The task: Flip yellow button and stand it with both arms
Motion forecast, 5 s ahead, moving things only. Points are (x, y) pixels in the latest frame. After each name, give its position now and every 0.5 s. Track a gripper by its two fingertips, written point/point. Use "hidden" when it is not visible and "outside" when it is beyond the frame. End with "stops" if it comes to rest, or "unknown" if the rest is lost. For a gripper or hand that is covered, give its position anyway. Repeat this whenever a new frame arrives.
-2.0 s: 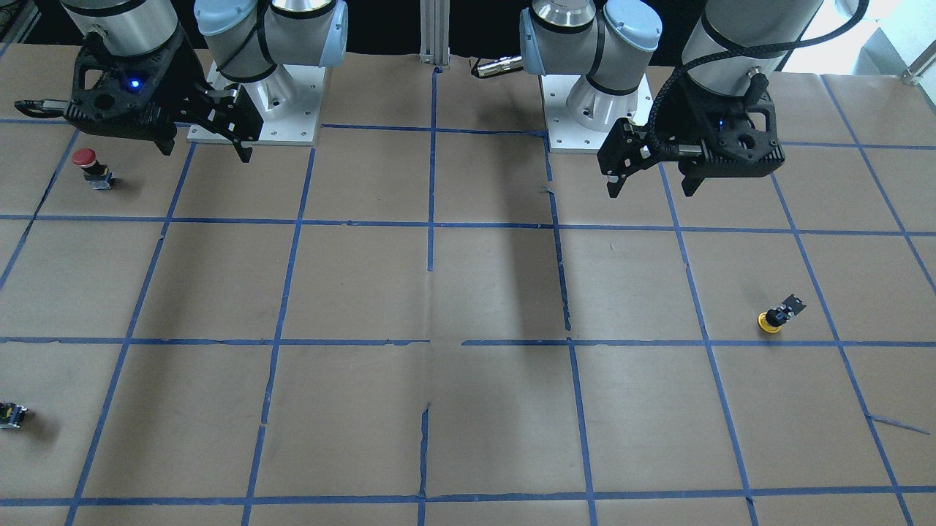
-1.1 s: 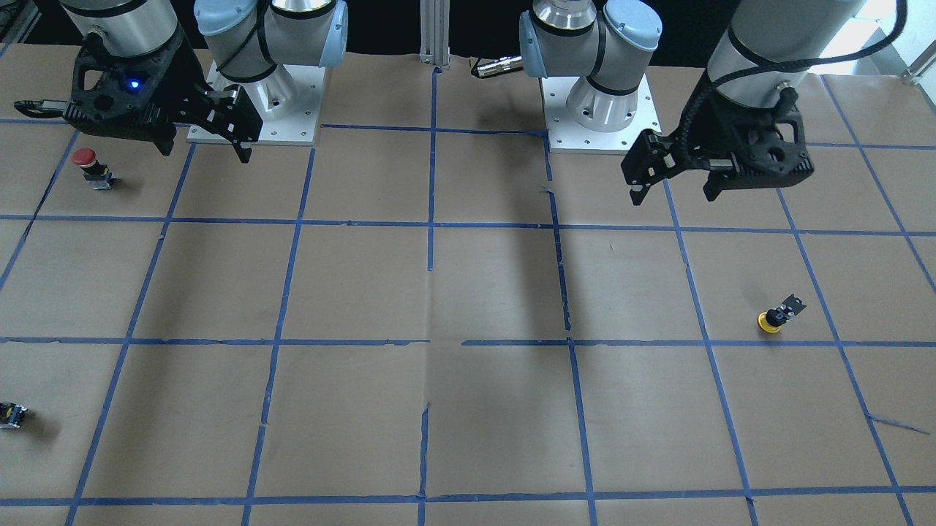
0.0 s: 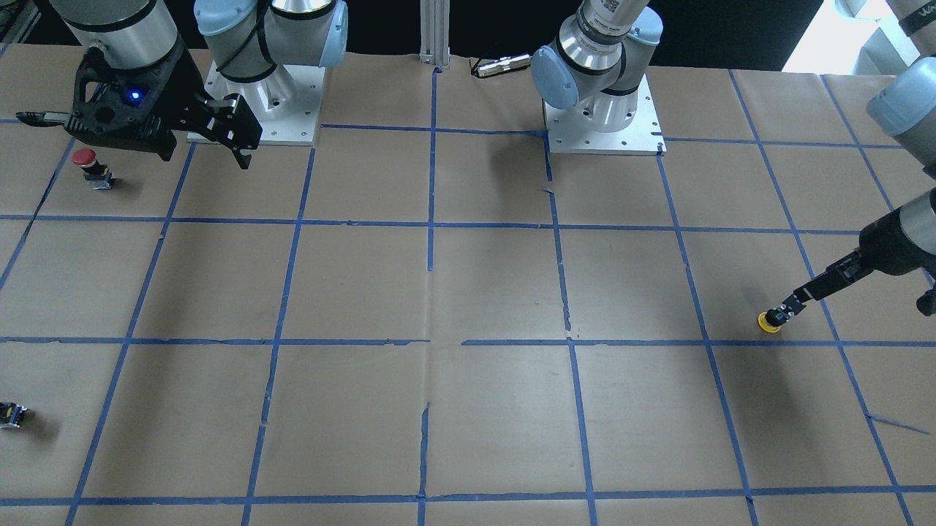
yellow push button: (781, 314) (781, 314) (781, 314) (781, 316) (782, 320) (740, 308) (624, 266) (537, 216) (485, 156) (434, 97) (420, 75)
robot's left gripper: (833, 274)/(798, 297) (820, 294)/(786, 316) (801, 299)/(769, 320) (794, 304)/(774, 317) (813, 312)/(798, 321) (772, 311)/(759, 317) (644, 279)/(632, 279) (544, 205)/(533, 191) (459, 115)/(451, 86) (440, 86)/(435, 51) (438, 82)/(434, 46)
robot's right gripper: (245, 163)/(174, 156) (244, 164)/(173, 156) (242, 164)/(172, 156) (242, 164)/(171, 156) (240, 163)/(169, 155) (237, 164)/(166, 156) (238, 172)/(169, 161) (263, 187)/(214, 161) (273, 177)/(262, 149) (289, 133)/(292, 122) (365, 73)/(357, 75)

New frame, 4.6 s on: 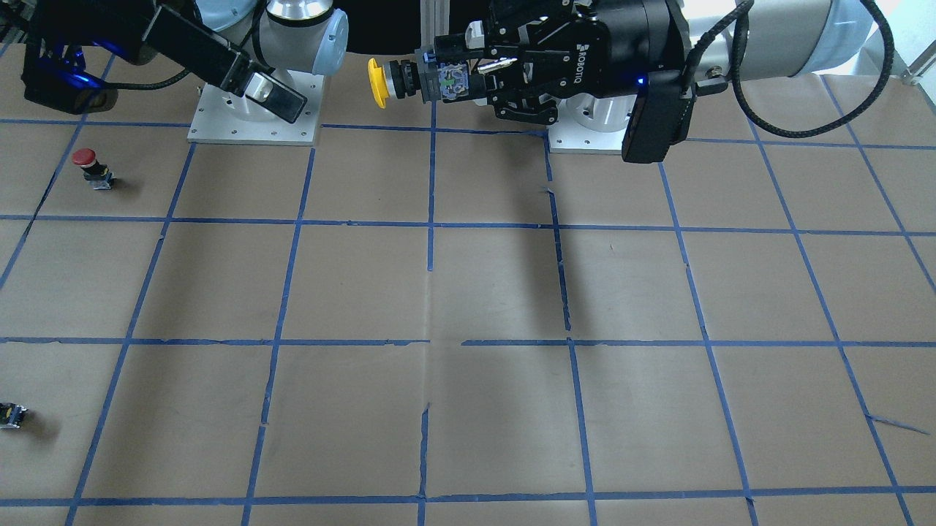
yellow push button: (420, 80) (420, 73) (421, 66) (421, 66) (421, 66) (421, 66) (421, 67) (410, 77) (350, 131) (289, 184) (233, 230)
robot's left gripper: (439, 85)/(434, 50) (438, 79)/(434, 41) (440, 72)/(437, 33) (440, 73)/(438, 34) (440, 74)/(438, 35) (440, 74)/(438, 35) (440, 75)/(438, 35) (441, 77)/(438, 33) (455, 100)/(450, 7) (467, 135)/(450, 58) (500, 187)/(459, 143)
robot's right gripper: (303, 112)/(305, 108) (379, 65)/(369, 67) (394, 38)/(386, 46) (391, 29)/(388, 39) (395, 50)/(392, 54) (396, 50)/(394, 53) (401, 55)/(400, 56) (401, 54)/(399, 55) (363, 72)/(366, 72) (242, 166)/(250, 162) (224, 223)/(215, 217)

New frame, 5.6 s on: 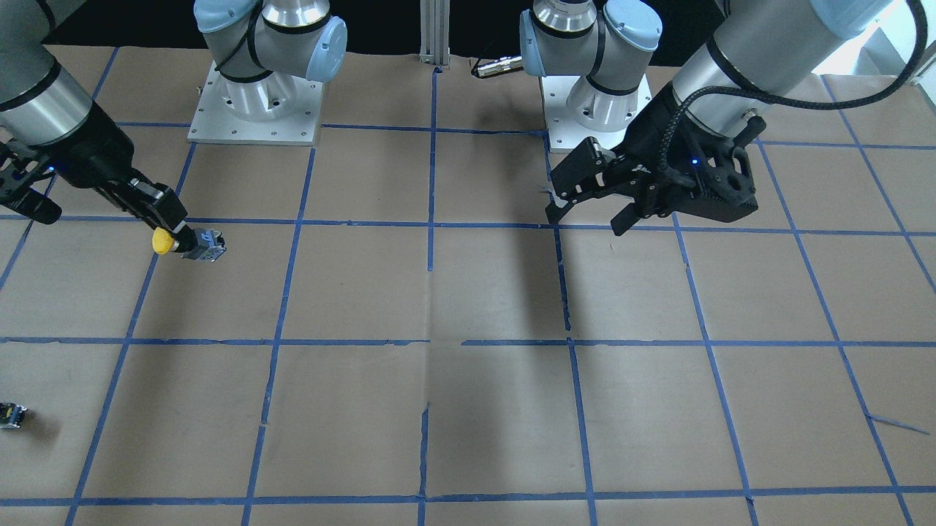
yellow push button: (189, 244) (115, 253) (62, 264) (42, 278) (39, 280) (43, 278) (47, 281) (52, 281) stops
robot's left gripper: (612, 229)/(553, 219) (687, 218)/(621, 224) (687, 198)/(620, 205) (682, 191)/(615, 197) (682, 189)/(614, 195) (682, 189)/(614, 195) (683, 188)/(615, 195) stops
robot's right gripper: (188, 239)/(170, 231) (123, 258)/(103, 246) (59, 263)/(43, 247) (44, 277)/(30, 261) (48, 288)/(37, 271) (47, 279)/(36, 262) (51, 281)/(39, 265) (57, 287)/(37, 260) (70, 285)/(36, 247) (87, 252)/(44, 219) (179, 207)/(118, 187)

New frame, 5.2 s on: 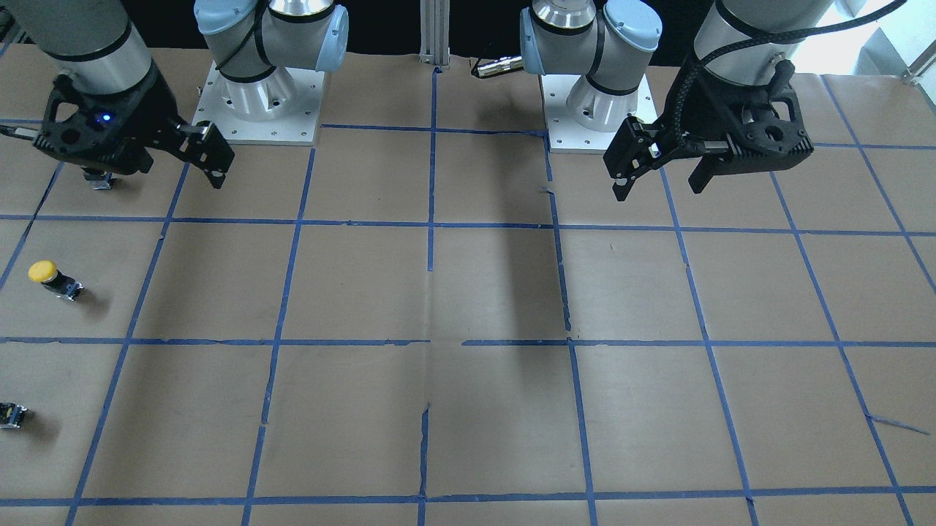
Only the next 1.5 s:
robot's right gripper: (215, 185)/(150, 170) (251, 146)/(184, 137) (257, 136)/(190, 129) (256, 136)/(189, 129)

